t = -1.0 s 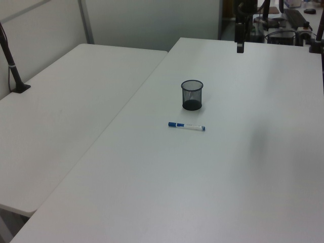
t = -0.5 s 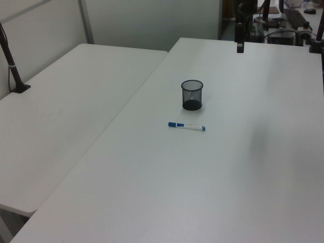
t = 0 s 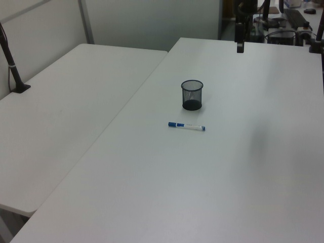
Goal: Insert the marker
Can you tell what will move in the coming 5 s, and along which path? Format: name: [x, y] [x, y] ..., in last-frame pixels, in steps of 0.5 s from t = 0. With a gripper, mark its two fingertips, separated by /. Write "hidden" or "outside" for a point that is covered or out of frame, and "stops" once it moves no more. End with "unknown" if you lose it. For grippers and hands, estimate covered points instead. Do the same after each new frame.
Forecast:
blue and white marker: [187, 127] [187, 127] [187, 127] [187, 127] [187, 127] [187, 127] [187, 127] [187, 126] [185, 126] [182, 96] [185, 76]
gripper: [246, 41]/[240, 52] [243, 42]/[237, 52] [227, 47]/[221, 57] [206, 68]/[197, 78] [195, 89]/[184, 99] [189, 104]/[177, 116] [181, 114]/[171, 126] [175, 122]/[172, 127] [173, 122]/[171, 124] [166, 91]/[163, 93] [178, 65]/[174, 67]

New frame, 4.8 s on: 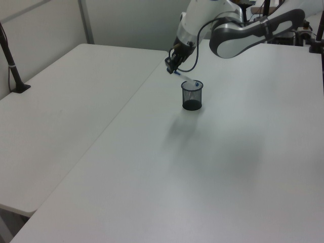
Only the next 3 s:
blue and white marker: [183, 76] [189, 74] [190, 75] [189, 84] [191, 90] stops
gripper: [173, 69]/[170, 71] [184, 61]/[181, 63] [181, 71]/[178, 73] [178, 70]/[175, 72] [181, 68]/[171, 73] [184, 60]/[169, 68] [213, 49]/[205, 60]

